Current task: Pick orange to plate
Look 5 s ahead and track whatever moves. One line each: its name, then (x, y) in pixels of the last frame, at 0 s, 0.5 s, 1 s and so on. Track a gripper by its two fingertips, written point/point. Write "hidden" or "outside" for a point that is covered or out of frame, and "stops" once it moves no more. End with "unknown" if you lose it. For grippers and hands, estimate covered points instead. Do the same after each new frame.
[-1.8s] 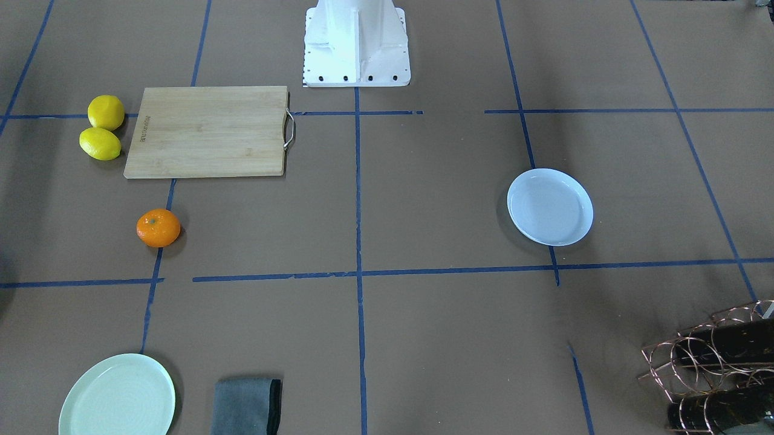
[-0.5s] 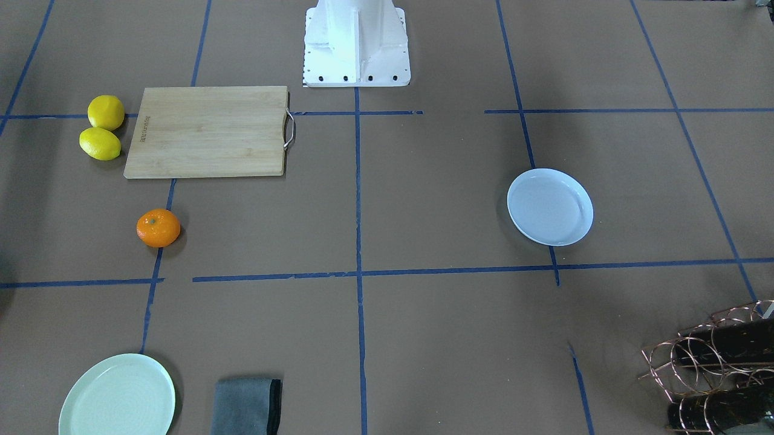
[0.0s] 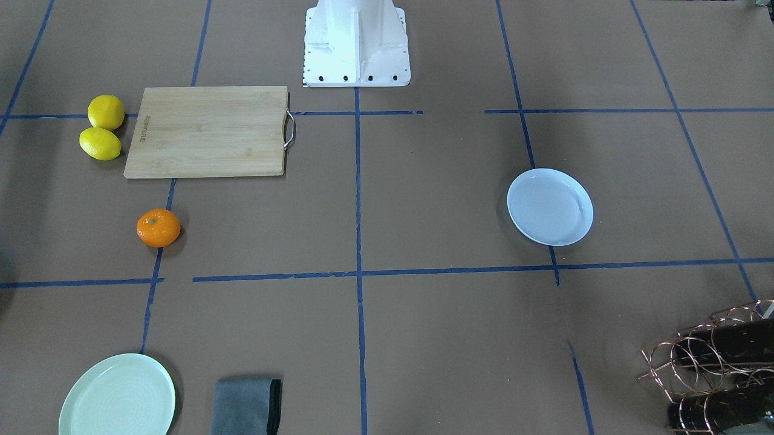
pale blue plate: (550, 207) (550, 207) (550, 207) (550, 207) (550, 207) (550, 207) (546, 210) (496, 217) (447, 222) (402, 225) (360, 228)
robot's left gripper: outside (749, 177)/(701, 153) (660, 192)/(627, 184) (617, 199)/(591, 197) (599, 207)/(581, 207) (595, 211)/(581, 211) (586, 211)/(585, 211) (548, 211)/(547, 211) (458, 222)/(457, 222) (409, 223)/(408, 223) (406, 223)/(398, 222)

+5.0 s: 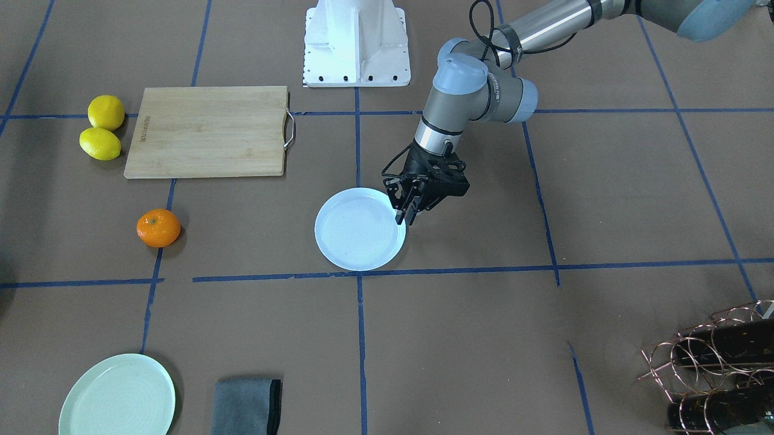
orange: (158, 227) (158, 227) (158, 227) (158, 227) (158, 227) (158, 227) (158, 227) (165, 227) (172, 227) (223, 226) (325, 225)
robot's left gripper: (405, 223)/(399, 222) (442, 215)/(402, 206) (563, 199)/(514, 191) (720, 189)/(669, 180) outside/(771, 146) outside stops
robot's right gripper: outside outside outside (10, 195)/outside (87, 206)/(30, 225) (141, 213)/(88, 226) (178, 226)/(130, 236) (179, 228)/(134, 238) (186, 226)/(144, 236) (239, 224)/(201, 232) (349, 226)/(311, 227)

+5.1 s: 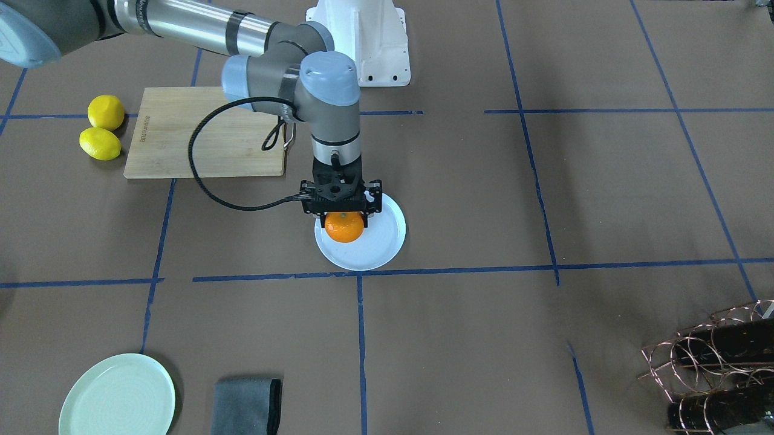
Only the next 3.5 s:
orange: (343, 225) (354, 225) (364, 226) stops
robot's right gripper: (363, 226)/(325, 227) (384, 228)/(349, 226) (385, 230)/(342, 227) (342, 249)/(293, 252) (180, 254)/(123, 272) outside outside outside

